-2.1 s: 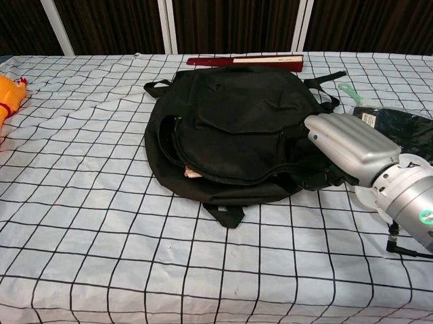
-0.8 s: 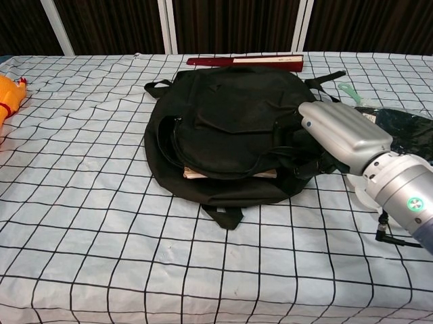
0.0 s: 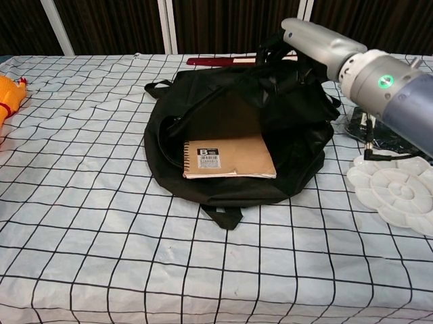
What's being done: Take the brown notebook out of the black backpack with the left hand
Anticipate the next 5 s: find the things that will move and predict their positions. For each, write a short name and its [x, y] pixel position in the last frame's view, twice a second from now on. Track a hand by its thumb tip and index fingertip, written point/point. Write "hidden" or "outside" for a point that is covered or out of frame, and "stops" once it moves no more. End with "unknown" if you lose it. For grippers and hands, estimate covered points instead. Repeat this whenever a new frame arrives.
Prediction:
black backpack: [238, 135] [242, 124] [244, 117] [244, 115] [245, 114] [247, 113] [247, 112] [248, 111] [249, 110] stops
left robot hand: outside outside [21, 139]/[54, 80] [113, 158]/[148, 100] [143, 172]/[176, 121] [162, 175]/[190, 128] [180, 183]/[209, 140] [184, 182]/[214, 140] [188, 176]/[216, 136] [196, 168]/[221, 135] [194, 167]/[219, 134]
right robot hand: [271, 86]/[261, 74] [275, 51]/[264, 36] [281, 41]/[271, 25] [288, 36]/[278, 21] [292, 36]/[283, 21] [299, 35]/[294, 19] [299, 34]/[293, 18] [304, 30]/[298, 15] [304, 30]/[298, 15] [306, 32]/[300, 16] [307, 33]/[301, 17]

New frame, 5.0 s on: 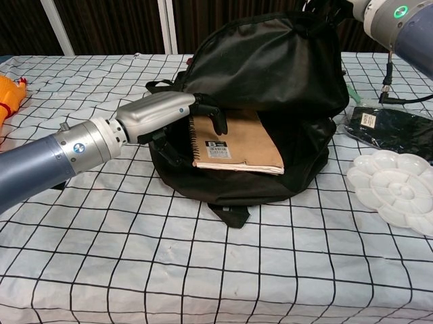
black backpack: [252, 111] [252, 110] [253, 108] [252, 106] [252, 104] [254, 104] [254, 105] [251, 115] [248, 123] [246, 128] [246, 128]
brown spiral notebook: [231, 138] [233, 136] [236, 132] [238, 127] [236, 122] [219, 104] [186, 54] [147, 9] [140, 0] [145, 1] [206, 16]
left robot hand: [194, 167]/[219, 134] [198, 161]/[223, 128] [204, 148]/[220, 119] [210, 131]/[220, 116] [210, 118]/[217, 107] [186, 86]/[191, 72] outside outside outside outside outside
right robot hand: [307, 33]/[301, 17] [308, 32]/[301, 16] [308, 30]/[302, 14] [307, 29]/[301, 14] [310, 28]/[303, 13] [317, 26]/[310, 10] [323, 30]/[314, 14] [318, 53]/[307, 37] [327, 98]/[303, 60] [343, 147]/[302, 80] outside

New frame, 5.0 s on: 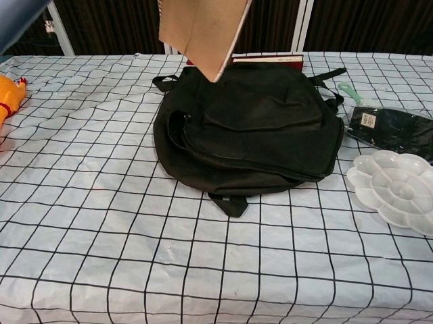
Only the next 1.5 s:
brown spiral notebook: [206, 16] [246, 43] [224, 95] [197, 144]
left robot hand: outside outside [183, 80]/[200, 34] [70, 86]/[116, 36]

